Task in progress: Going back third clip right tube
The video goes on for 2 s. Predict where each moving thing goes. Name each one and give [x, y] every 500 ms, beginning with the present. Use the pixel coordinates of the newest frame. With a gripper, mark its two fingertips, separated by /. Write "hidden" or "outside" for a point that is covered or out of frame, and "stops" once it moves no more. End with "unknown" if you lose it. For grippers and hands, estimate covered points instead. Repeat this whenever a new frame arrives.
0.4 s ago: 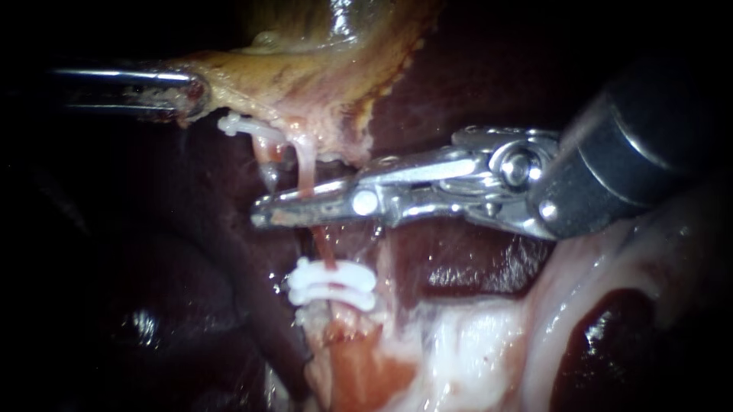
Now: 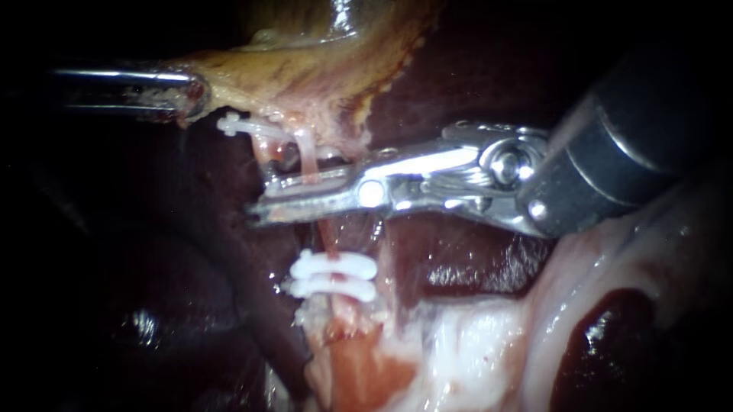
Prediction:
white surgical clip: [302, 191] [313, 181] [314, 181] [320, 185] [341, 190]
yellow-green gallbladder: [318, 63] [316, 62] [316, 63] [324, 67] [341, 69]
white surgical clip: [255, 128] [258, 128] [259, 130] [269, 138] [304, 155]
left gripper: [205, 87]/[202, 106] [205, 89]/[202, 109] [206, 92]/[203, 111] [217, 104]/[213, 122] [264, 135]/[259, 152]
right gripper: [266, 187]/[250, 215] [275, 172]/[269, 215] [329, 165]/[324, 238] [411, 189]/[408, 267] [445, 198]/[446, 276]

